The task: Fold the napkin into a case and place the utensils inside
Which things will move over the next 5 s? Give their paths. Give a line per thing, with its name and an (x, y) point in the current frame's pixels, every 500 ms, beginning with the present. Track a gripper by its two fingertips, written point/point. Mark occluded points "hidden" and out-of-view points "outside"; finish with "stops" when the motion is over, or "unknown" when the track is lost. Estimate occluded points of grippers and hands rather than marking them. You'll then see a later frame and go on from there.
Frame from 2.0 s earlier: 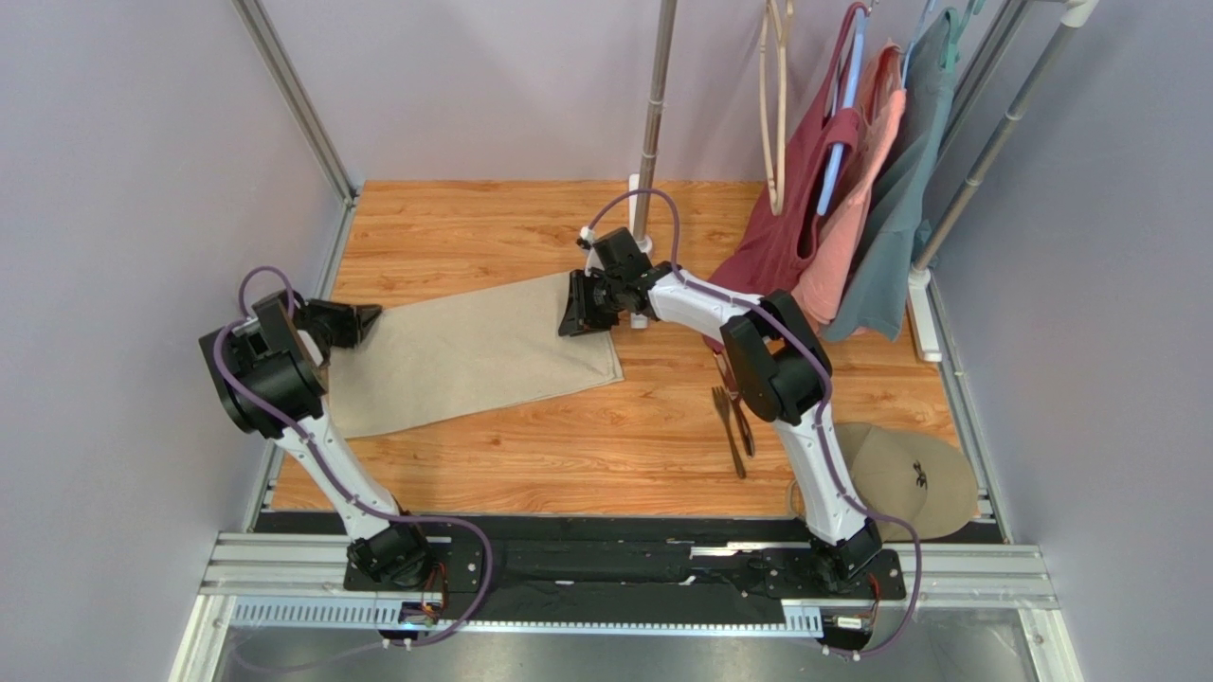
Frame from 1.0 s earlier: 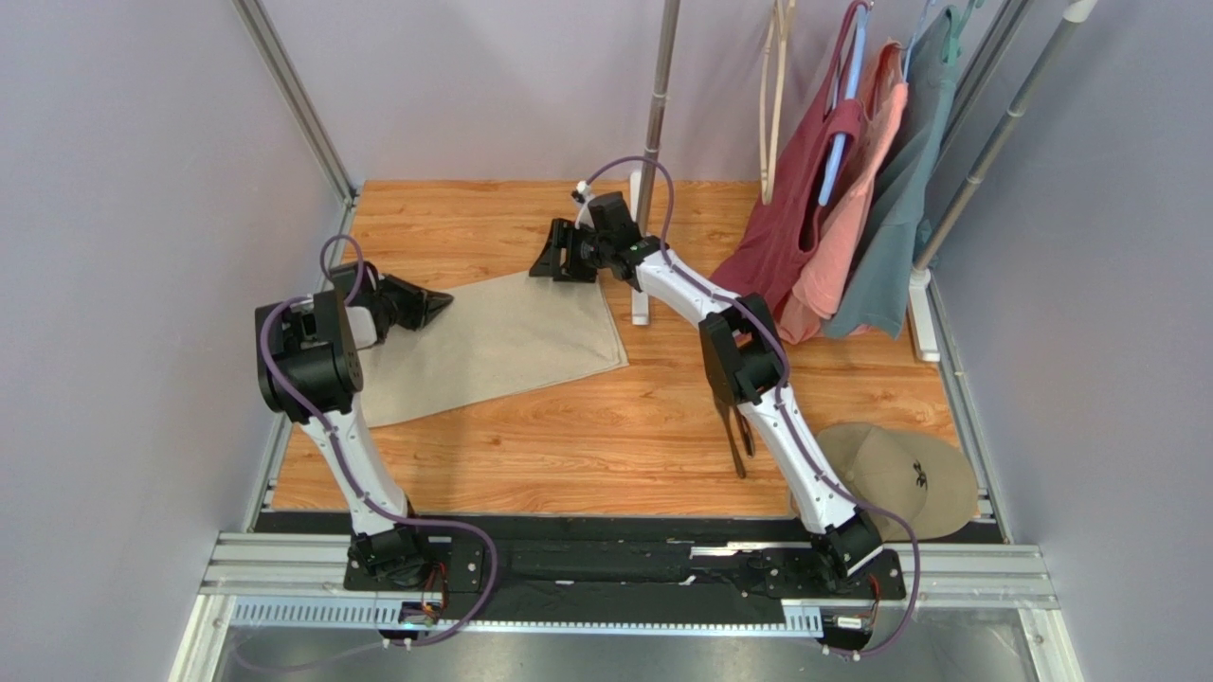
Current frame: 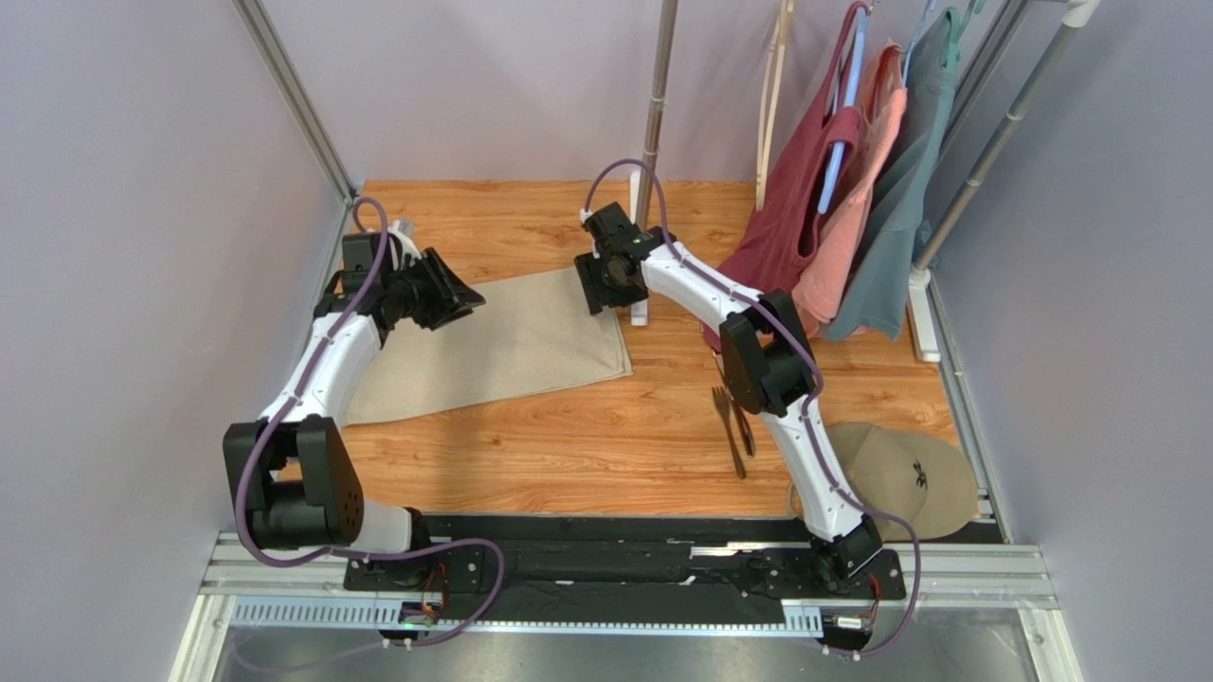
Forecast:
beige cloth napkin: (481, 347) (483, 347) (486, 347) (510, 344) (531, 342) (523, 344) (506, 348) (497, 351) stops
robot's left gripper: (470, 309)/(481, 300) (478, 328)/(487, 321) (493, 328)/(498, 323) (536, 325)/(539, 322) (578, 324)/(581, 321) (507, 328)/(511, 325) (517, 348)/(520, 346) (446, 350)/(449, 346) (467, 364)/(470, 361) (434, 369)/(436, 367) (438, 374)/(440, 372)
robot's right gripper: (596, 312)/(623, 304) (606, 316)/(619, 312) (602, 315)/(602, 315) (614, 278)/(614, 278) (607, 275)/(607, 275) (600, 286)/(600, 286) (528, 290)/(528, 290) (495, 297)/(495, 297) (466, 310)/(466, 310) (456, 317)/(456, 317) (448, 325)/(448, 325)

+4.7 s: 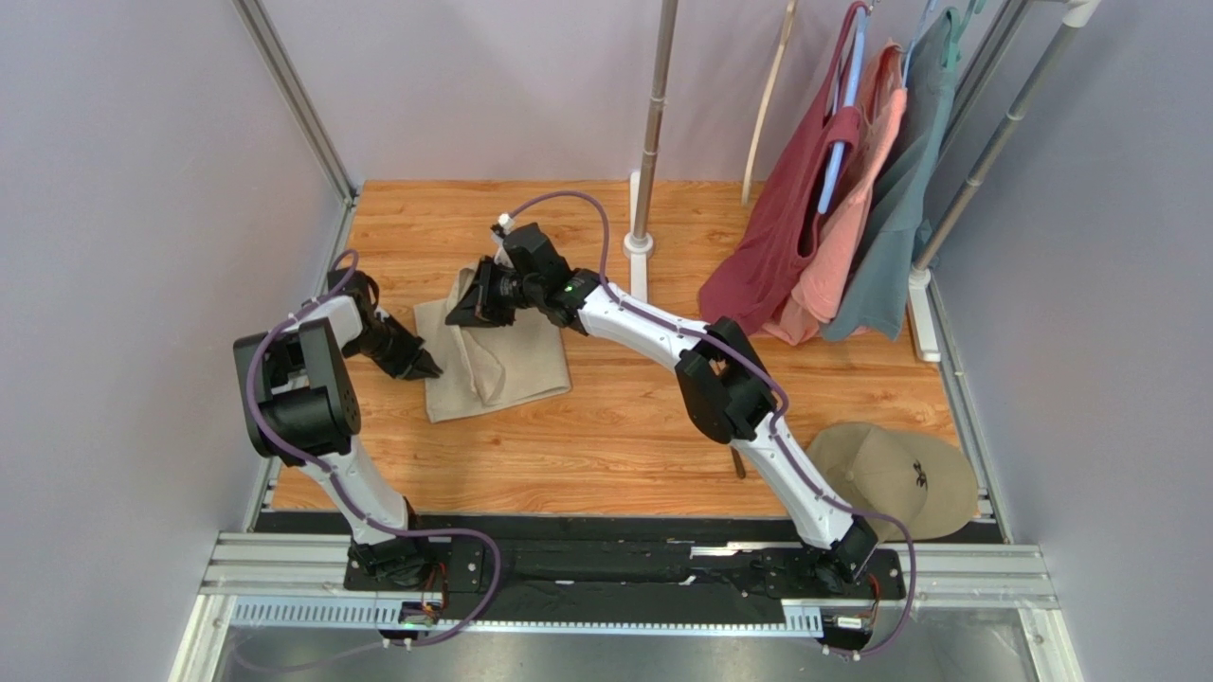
beige cloth napkin: (491, 352) (489, 354) (487, 356) (487, 356) (481, 354) (486, 349) (512, 333) (514, 328) (514, 328) (516, 332) (525, 343)
robot's left gripper: (438, 374)/(440, 371) (438, 374)/(440, 372) (435, 372)/(437, 369) (418, 364)/(428, 352) (412, 323)/(416, 320) (489, 323)/(491, 322) (491, 292)/(495, 291) (508, 316)/(509, 315) (502, 300)/(503, 300) (504, 284)/(506, 283) (505, 325)/(505, 325)
robot's right gripper: (450, 321)/(450, 321) (441, 329)/(441, 329) (439, 340)/(439, 340) (438, 327)/(446, 331) (492, 342)/(518, 347) (536, 379)/(543, 379) (578, 292)/(587, 291) (549, 334)/(574, 335) (537, 341)/(556, 344) (550, 364)/(567, 369) (555, 310)/(567, 312)

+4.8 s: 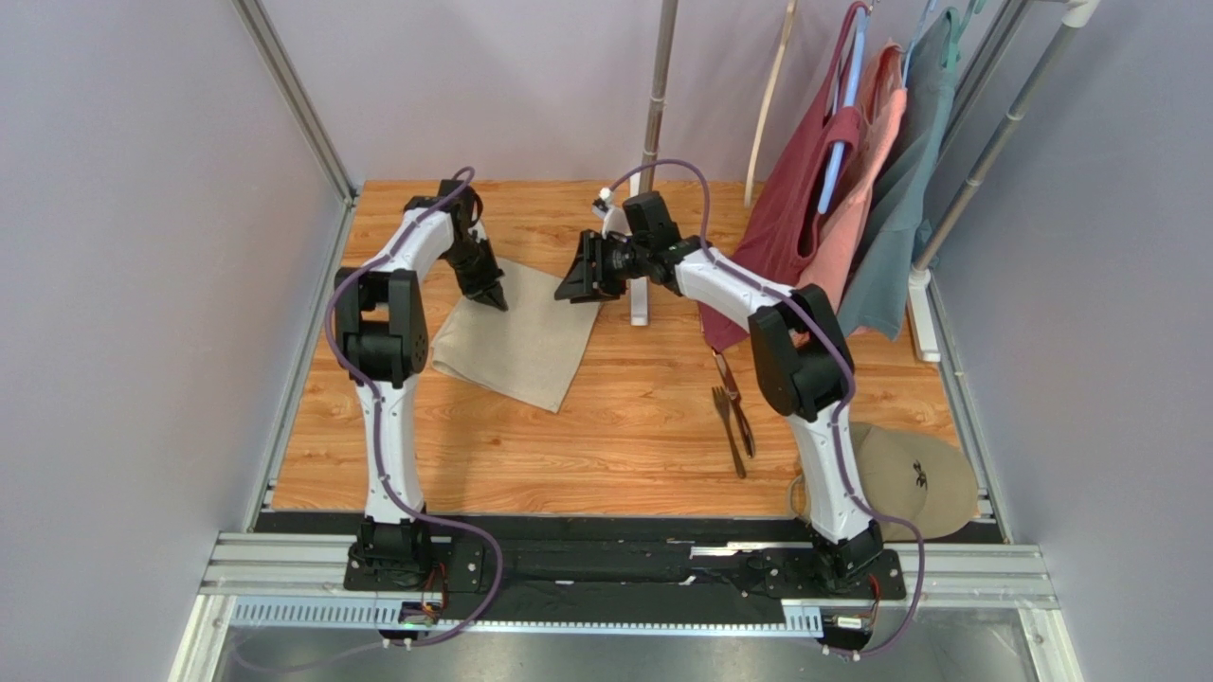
beige cloth napkin: (517, 333) (542, 364) (561, 369) stops
robot's left gripper: (507, 307)/(507, 307) (518, 366)/(520, 365) (508, 418)/(529, 405) (494, 432)/(517, 417) (492, 449)/(513, 432) (494, 443)/(506, 433) (501, 416)/(501, 416) (506, 401)/(506, 401) (509, 404)/(509, 404) (508, 415)/(508, 415) (507, 414)/(507, 414)
robot's right gripper: (557, 297)/(570, 300) (556, 310)/(569, 311) (594, 347)/(630, 343) (620, 389)/(656, 386) (632, 392)/(657, 392) (630, 410)/(654, 411) (627, 414)/(649, 418) (616, 416)/(641, 428) (619, 419)/(640, 428) (626, 420)/(636, 425) (632, 419)/(632, 419)

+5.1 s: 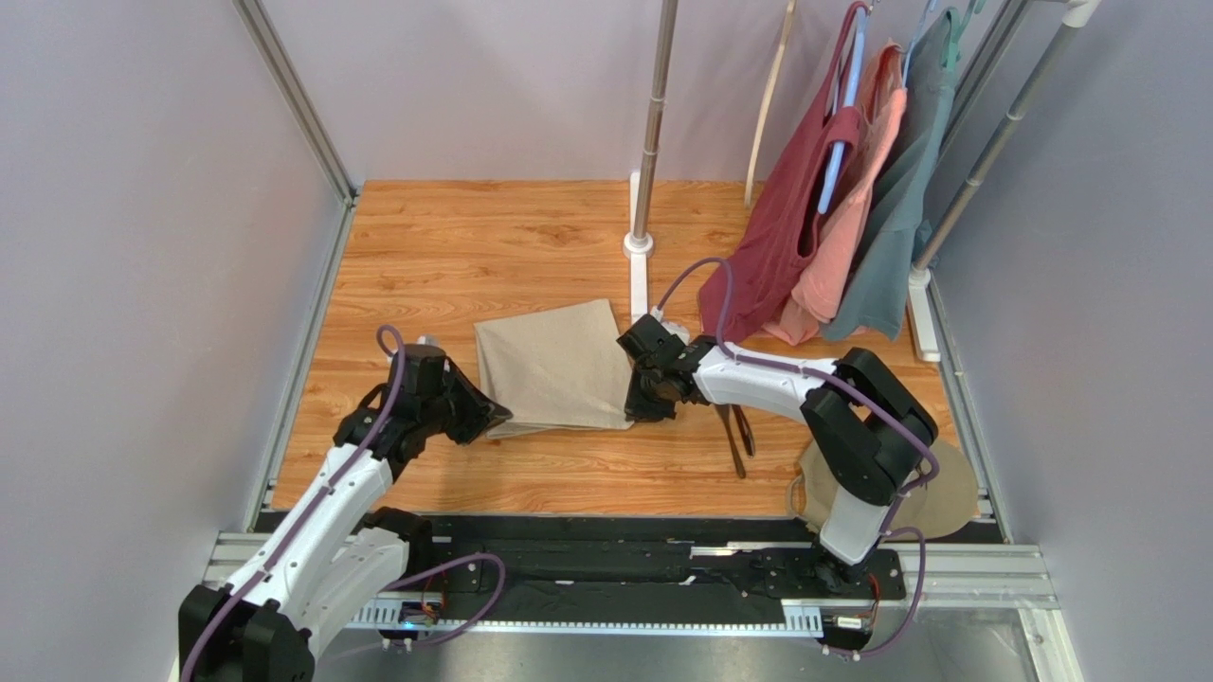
beige cloth napkin: (553, 369) (553, 369) (553, 369) (555, 371) (555, 371) (550, 371) (551, 371) (553, 370) (546, 343) (544, 332) (546, 346)
robot's left gripper: (506, 412)/(506, 412) (501, 394)/(501, 394) (499, 402)/(499, 402) (499, 407)/(499, 407) (499, 413)/(499, 413) (499, 416)/(499, 416) (498, 416)/(498, 416) (493, 393)/(493, 393) (462, 275)/(462, 275) (462, 226)/(462, 226) (475, 254)/(475, 254)
robot's right gripper: (632, 417)/(632, 417) (630, 395)/(630, 395) (613, 415)/(626, 417) (625, 421)/(647, 421) (625, 424)/(641, 424) (625, 422)/(626, 422) (631, 406)/(631, 406) (621, 376)/(621, 376) (577, 236)/(577, 236) (568, 227)/(568, 227) (579, 250)/(579, 250)

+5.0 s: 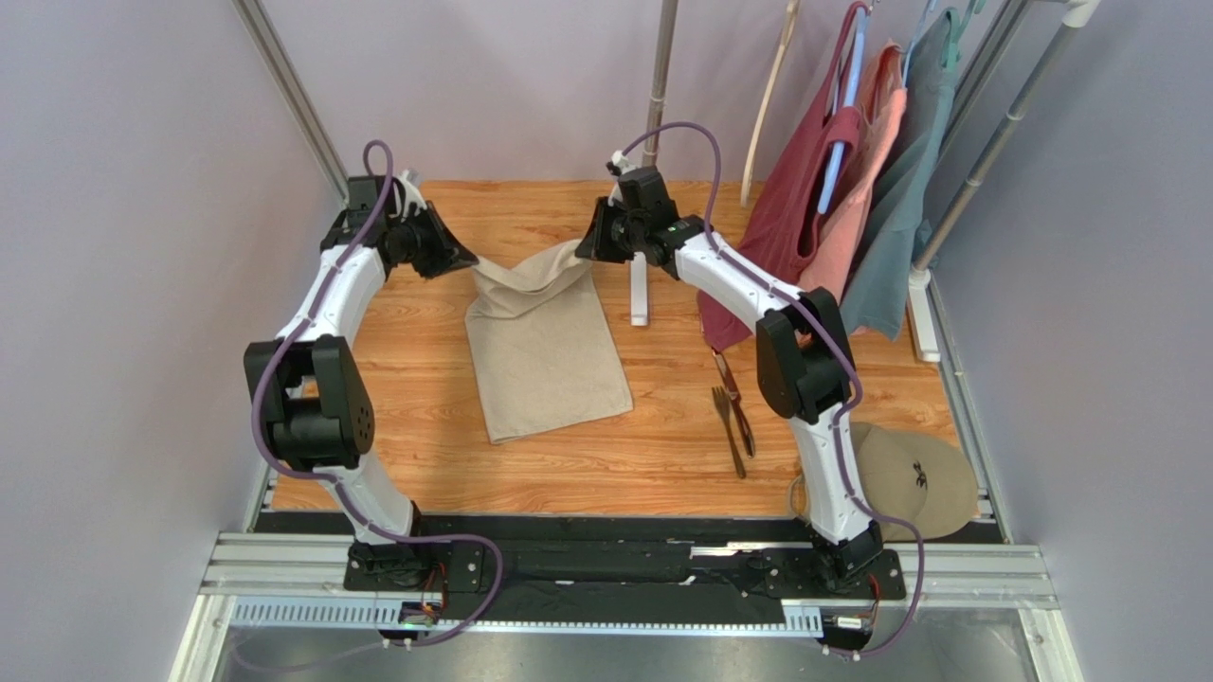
beige cloth napkin: (546, 347) (546, 359) (546, 366) stops
robot's left gripper: (475, 259)/(475, 259) (479, 317)/(479, 317) (488, 406)/(488, 406) (492, 413)/(492, 413) (496, 422)/(496, 422) (502, 438)/(502, 438) stops
robot's right gripper: (580, 253)/(580, 253) (587, 304)/(587, 304) (600, 342)/(600, 342) (604, 352)/(604, 352) (608, 363)/(608, 363) (613, 376)/(613, 376) (612, 387)/(627, 386) (607, 392)/(625, 388) (613, 386)/(633, 380) (615, 384)/(622, 381) (622, 378)/(622, 378)

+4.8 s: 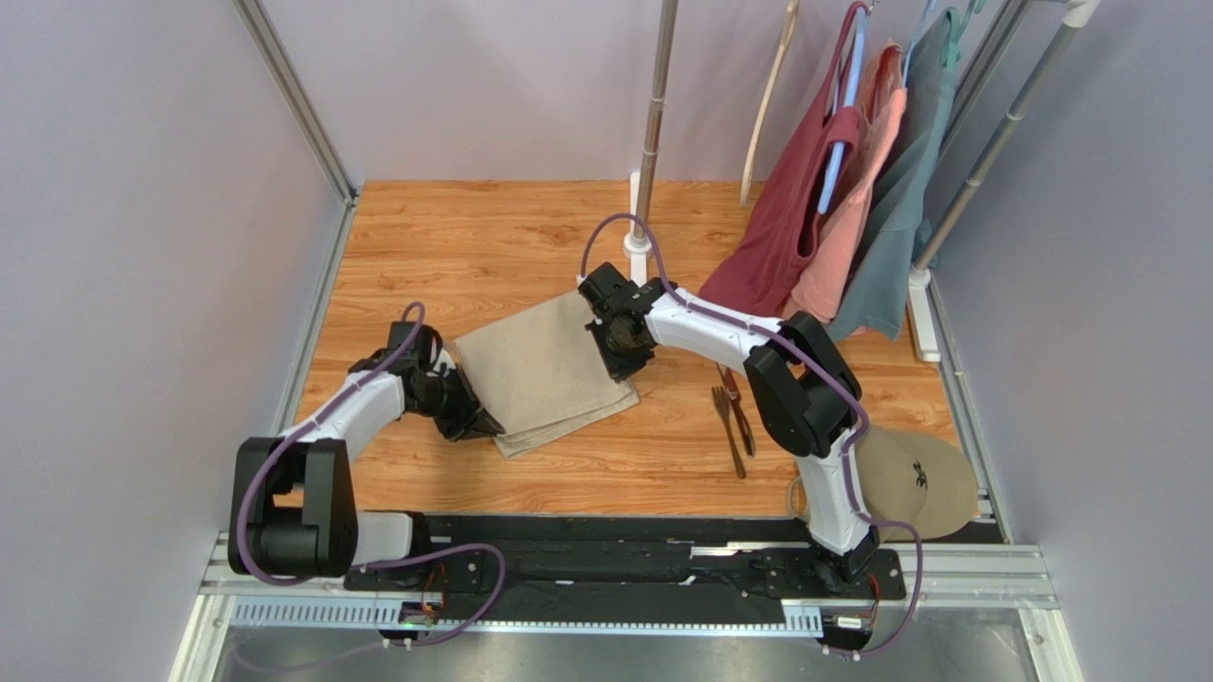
robot's left gripper: (502, 431)/(502, 431) (509, 443)/(509, 443) (495, 434)/(514, 417) (455, 375)/(459, 370) (446, 357)/(446, 357) (451, 357)/(451, 357) stops
robot's right gripper: (620, 378)/(620, 378) (623, 378)/(623, 378) (618, 378)/(640, 369) (512, 402)/(535, 391) (504, 432)/(523, 412) (502, 430)/(521, 409) (503, 437)/(522, 417) (500, 450)/(514, 433) (514, 442)/(516, 440) stops

